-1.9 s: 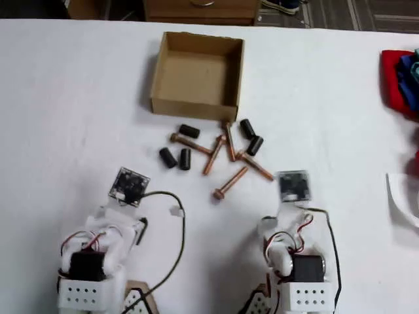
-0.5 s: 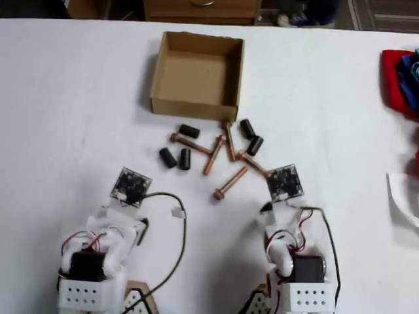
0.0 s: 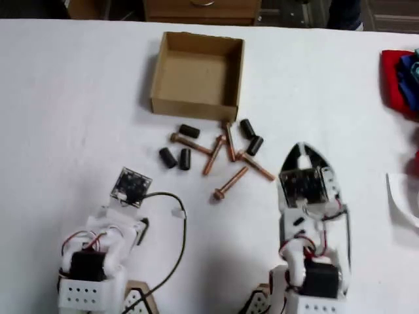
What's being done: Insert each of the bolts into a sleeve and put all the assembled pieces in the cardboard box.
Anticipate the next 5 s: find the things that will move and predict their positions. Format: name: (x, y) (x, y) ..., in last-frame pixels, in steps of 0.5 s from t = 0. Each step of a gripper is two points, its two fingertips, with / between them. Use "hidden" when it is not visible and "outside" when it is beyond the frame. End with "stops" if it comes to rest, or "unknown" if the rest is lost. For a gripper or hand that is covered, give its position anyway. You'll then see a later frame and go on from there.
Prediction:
right gripper: (299, 143)/(304, 143) (330, 109)/(337, 109) (277, 110)/(294, 109) (245, 141)/(264, 142) (245, 143)/(262, 145) (253, 144)/(266, 146) (265, 149)/(277, 147) (267, 155)/(280, 152) (269, 157)/(282, 153) (273, 144)/(285, 139) (286, 136)/(299, 131)

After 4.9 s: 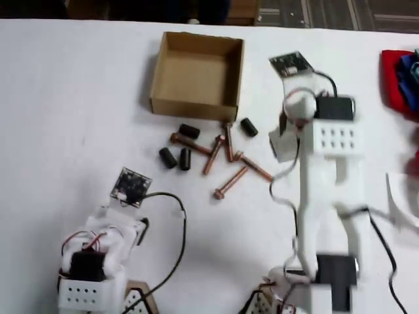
copper bolt: (191, 144) (191, 144) (191, 144) (191, 144) (191, 144) (191, 146) (186, 145) (162, 128) (132, 129) (130, 147) (128, 161)
black sleeve: (185, 159) (185, 159) (185, 159) (185, 159) (186, 159) (186, 160) (182, 162) (174, 165) stops
black sleeve: (168, 158) (168, 158) (168, 158) (168, 158) (168, 158) (168, 158) (166, 158) (160, 162) stops
left gripper: (127, 209)/(132, 211) (106, 193)/(124, 198) (77, 143)/(105, 147) (127, 134)/(151, 139) (167, 129)/(187, 132) (170, 137)/(185, 134) (174, 137)/(181, 133) (153, 118)/(161, 115) (121, 120)/(128, 116) (118, 138)/(125, 134) (115, 154)/(124, 149)
right gripper: (287, 126)/(301, 121) (278, 176)/(291, 171) (276, 181)/(289, 175) (277, 172)/(290, 168) (277, 166)/(291, 163) stops

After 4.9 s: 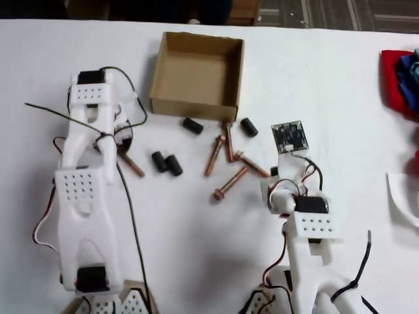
black sleeve: hidden hidden hidden hidden hidden hidden hidden (233, 134) (229, 126) hidden hidden
copper bolt: (128, 161) (128, 162) (127, 162) (129, 162) hidden (145, 130) (159, 112) (182, 82) (205, 69) (218, 69) (221, 70)
left gripper: (115, 153)/(123, 148) (116, 156)/(128, 152) (116, 158)/(132, 156) (120, 159)/(135, 158) (132, 147)/(140, 148) (139, 128)/(148, 130) (155, 102)/(165, 105) (176, 75)/(189, 80) (197, 63)/(212, 70) (211, 63)/(225, 72) (214, 66)/(228, 74)
right gripper: (276, 166)/(290, 163) (276, 166)/(290, 163) (276, 166)/(290, 163) (276, 166)/(290, 163) (276, 166)/(290, 163) (277, 166)/(291, 163) (261, 156)/(276, 153) (234, 139)/(250, 134) (220, 127)/(236, 123) (220, 120)/(234, 115) (217, 118)/(231, 113)

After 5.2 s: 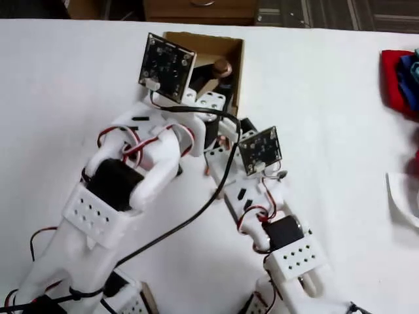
black sleeve: hidden hidden (222, 106) (223, 107) (240, 102) (257, 97) hidden hidden hidden hidden (222, 86)
copper bolt: (222, 71) (222, 79) (219, 96) (220, 98) (239, 95) (257, 92) (242, 84) (227, 75) (217, 71) hidden (222, 89)
left gripper: (215, 66)/(228, 75) (214, 74)/(228, 83) (209, 93)/(225, 101) (186, 101)/(211, 113) (136, 117)/(159, 124) (86, 134)/(106, 135) (90, 148)/(108, 149) (94, 161)/(111, 163) (96, 169)/(112, 171) stops
right gripper: (215, 119)/(229, 113) (217, 113)/(232, 108) (216, 113)/(230, 108) (216, 113)/(231, 108) (233, 106)/(248, 102) (249, 99)/(265, 97) (235, 90)/(250, 87) (221, 81)/(235, 78) (214, 77)/(230, 74) (214, 78)/(233, 74) (241, 73)/(258, 71)

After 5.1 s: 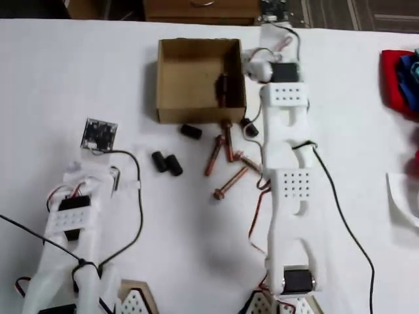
cardboard box: (201, 81) (201, 81) (193, 78) stops
black sleeve: (222, 86) (230, 88) (225, 86) stops
copper bolt: (223, 90) (231, 91) (226, 90) stops
left gripper: (96, 169)/(112, 171) (96, 169)/(112, 171) (96, 169)/(112, 171) (96, 169)/(112, 171) (76, 175)/(91, 173) (55, 181)/(71, 174) stops
right gripper: (255, 73)/(271, 71) (251, 91)/(267, 90) (241, 91)/(257, 89) (262, 78)/(278, 78) (211, 119)/(227, 114) (160, 160)/(177, 150) (164, 170)/(181, 160) (166, 167)/(179, 160) (184, 184)/(195, 176) (187, 190)/(199, 181) (189, 185)/(200, 177)

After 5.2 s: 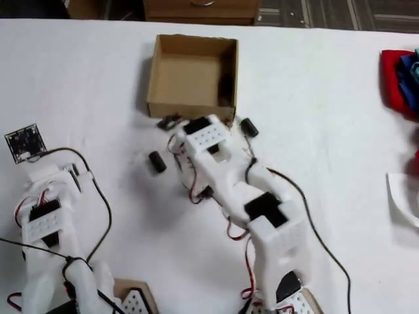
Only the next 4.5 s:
copper bolt: hidden (215, 155) (215, 155) (215, 155) (214, 155) (213, 143) (198, 144) (184, 138) (181, 118) (189, 97)
left gripper: (55, 181)/(71, 174) (111, 153)/(127, 154) (175, 136)/(191, 140) (205, 138)/(221, 143) (212, 141)/(223, 145) (213, 130)/(221, 133) (200, 128)/(208, 132) (182, 127)/(192, 131) (174, 116)/(187, 120) (183, 97)/(199, 100)
right gripper: (192, 183)/(203, 175) (263, 162)/(275, 158) (298, 169)/(312, 169) (300, 179)/(313, 178) (298, 183)/(311, 183) (296, 186)/(310, 185) (285, 183)/(298, 181) (278, 175)/(291, 172) (262, 156)/(275, 153) (236, 150)/(249, 147)

